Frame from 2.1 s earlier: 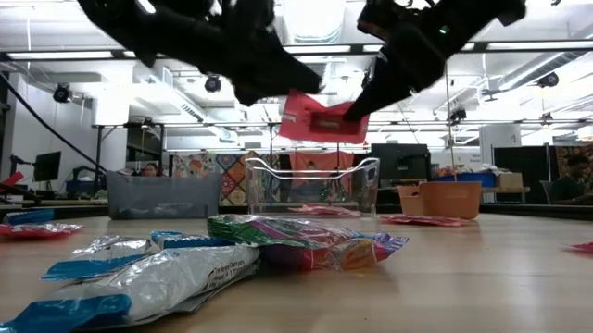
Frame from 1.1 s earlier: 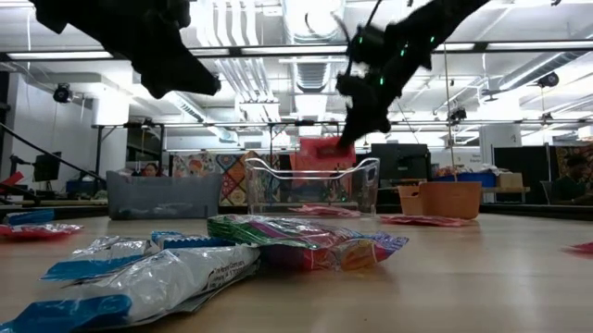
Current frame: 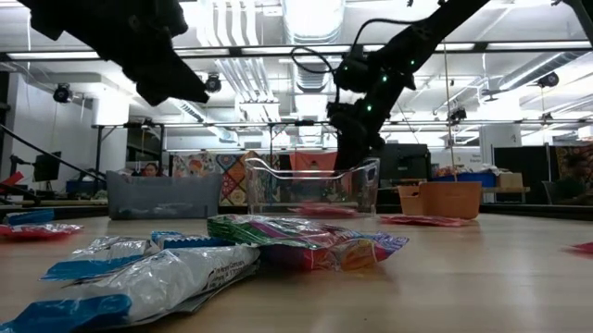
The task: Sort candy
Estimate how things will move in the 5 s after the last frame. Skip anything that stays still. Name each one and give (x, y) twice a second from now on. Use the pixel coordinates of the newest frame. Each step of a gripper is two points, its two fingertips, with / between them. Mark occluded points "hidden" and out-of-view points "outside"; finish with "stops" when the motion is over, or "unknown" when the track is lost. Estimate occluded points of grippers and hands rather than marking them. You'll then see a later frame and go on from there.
blue and white candy bar: (102, 257) (102, 257) (102, 257) (102, 257) (105, 245) (110, 226) (115, 206) (147, 160) (198, 97) (167, 147) (151, 173)
robot's left gripper: (205, 98)/(203, 91) (174, 105)/(164, 94) (105, 129)/(78, 117) (98, 158)/(45, 146) (155, 232)/(76, 254) (137, 255)/(85, 272) (105, 242)/(89, 246) (146, 109)/(139, 109) (186, 99)/(187, 99) (156, 145)/(159, 146) (150, 173)/(152, 174)
robot's right gripper: (338, 167)/(343, 168) (342, 117)/(347, 122) (391, 69)/(387, 84) (450, 50)/(439, 77) (455, 45)/(444, 73) (451, 49)/(441, 75) (451, 49)/(441, 76) (451, 49)/(440, 76) (439, 58)/(429, 79) (428, 64)/(421, 82) (425, 66)/(418, 83)

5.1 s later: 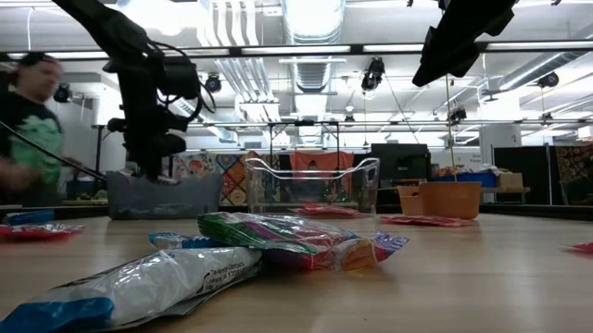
blue and white candy bar: (148, 177) (150, 188) (152, 199) (153, 208) stops
robot's left gripper: (150, 176)/(151, 177) (151, 180)/(155, 182) (159, 168)/(164, 170) (207, 113)/(209, 110) (223, 101)/(223, 96) (228, 109)/(228, 107) (234, 102)/(234, 99) (235, 101)/(236, 98) (236, 100)/(236, 97) (238, 98)/(238, 95) (228, 109)/(228, 106)
robot's right gripper: (425, 66)/(418, 83) (425, 66)/(418, 83) (421, 67)/(417, 84) (418, 81)/(423, 98) (585, 143)/(588, 161) outside outside outside outside outside (436, 103)/(436, 103)

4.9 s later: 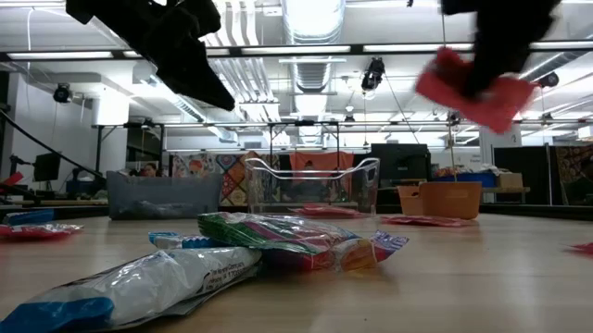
red candy packet: (473, 91) (375, 94) (340, 130) (331, 185) (327, 203) stops
multicoloured candy packet: hidden hidden hidden hidden hidden hidden hidden hidden hidden (303, 161) (316, 145)
robot's left gripper: (231, 107)/(231, 104) (224, 109)/(224, 104) (209, 128)/(207, 124) (216, 129)/(215, 124) (221, 125)/(218, 119) (230, 124)/(223, 112) (257, 186)/(252, 190) (255, 223)/(254, 233) (254, 229)/(254, 230) (278, 175)/(278, 175) (310, 138)/(310, 138)
robot's right gripper: (464, 97)/(464, 97) (360, 99)/(360, 99) (332, 130)/(332, 129) (330, 144)/(336, 143) (326, 106)/(333, 108) (322, 75)/(327, 81) (328, 63)/(332, 72) (333, 55)/(336, 66) (336, 61)/(339, 72) (349, 108)/(358, 123) (352, 116)/(365, 136)

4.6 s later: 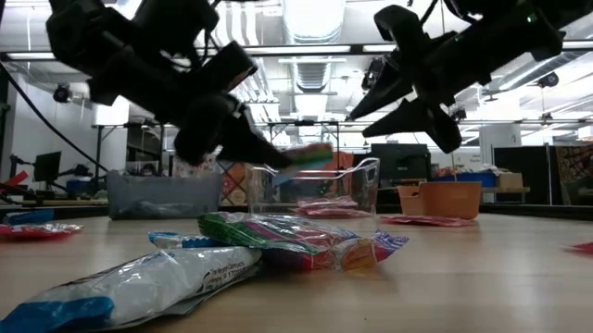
multicoloured candy packet: (303, 161) (319, 142) (335, 122) (337, 118) (340, 114) (379, 138) (418, 163) (439, 179) hidden hidden hidden
robot's left gripper: (289, 163)/(289, 163) (313, 133)/(313, 133) (319, 126)/(319, 126) (326, 114)/(326, 114) (326, 114)/(326, 115) (307, 132)/(310, 136) (292, 107)/(296, 109) (248, 86)/(247, 79) (237, 98)/(236, 91) (193, 124)/(193, 118) (94, 163)/(92, 157)
robot's right gripper: (354, 119)/(363, 133) (351, 114)/(365, 136) (346, 104)/(358, 125) (347, 106)/(355, 121) (348, 107)/(348, 107) (373, 121)/(373, 121) (433, 153)/(433, 153) (431, 179)/(431, 179) (436, 181)/(443, 180) (447, 171)/(457, 169) (421, 138)/(431, 138)

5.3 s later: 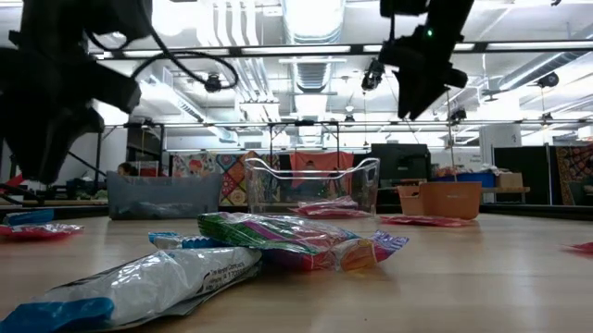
blue and white candy bar: (29, 219) hidden (17, 220) (78, 180) (157, 131) (182, 160) (192, 186) (187, 207) stops
shiny red candy packet: (37, 231) (34, 228) (38, 230) (53, 231) stops
robot's left gripper: (43, 182)/(30, 180) (33, 219)/(10, 225) (19, 225)/(16, 226) (73, 183)/(73, 183) (170, 115)/(170, 115) (193, 155)/(193, 155) (198, 179)/(198, 179) (196, 178)/(199, 179) (201, 142)/(204, 141) (218, 88)/(218, 83) (216, 84)/(215, 78)
robot's right gripper: (403, 117)/(412, 118) (400, 108)/(407, 110) (401, 110)/(409, 112) (401, 110)/(409, 112) (396, 108)/(404, 111) (396, 108)/(404, 111) (395, 108)/(404, 111) (395, 108)/(404, 111) (397, 95)/(405, 102) (420, 140)/(428, 143) (449, 211)/(453, 203)

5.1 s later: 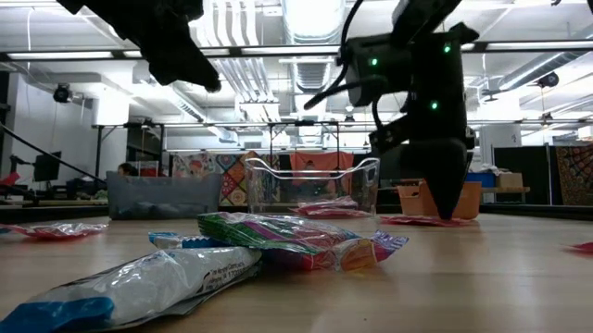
red candy packet: (427, 221) (427, 221) (422, 220) (422, 220) (422, 220) (422, 220) (422, 220) (416, 216) (400, 195) (359, 145) (324, 105)
robot's left gripper: (216, 84)/(216, 79) (216, 85)/(216, 80) (213, 89)/(213, 84) (206, 97)/(206, 93) (203, 101)/(202, 96) (205, 98)/(205, 94) (207, 96)/(207, 92) (210, 107)/(210, 103) (219, 103)/(219, 99) (214, 121)/(214, 117) (209, 119)/(208, 112)
robot's right gripper: (448, 216)/(452, 207) (435, 223)/(437, 219) (431, 203)/(431, 203) (408, 158)/(408, 158) (397, 144)/(398, 144) (406, 189)/(417, 185) (411, 225)/(419, 216) (410, 224)/(411, 222) (398, 194)/(398, 193) (356, 146)/(356, 146) (313, 105)/(313, 105)

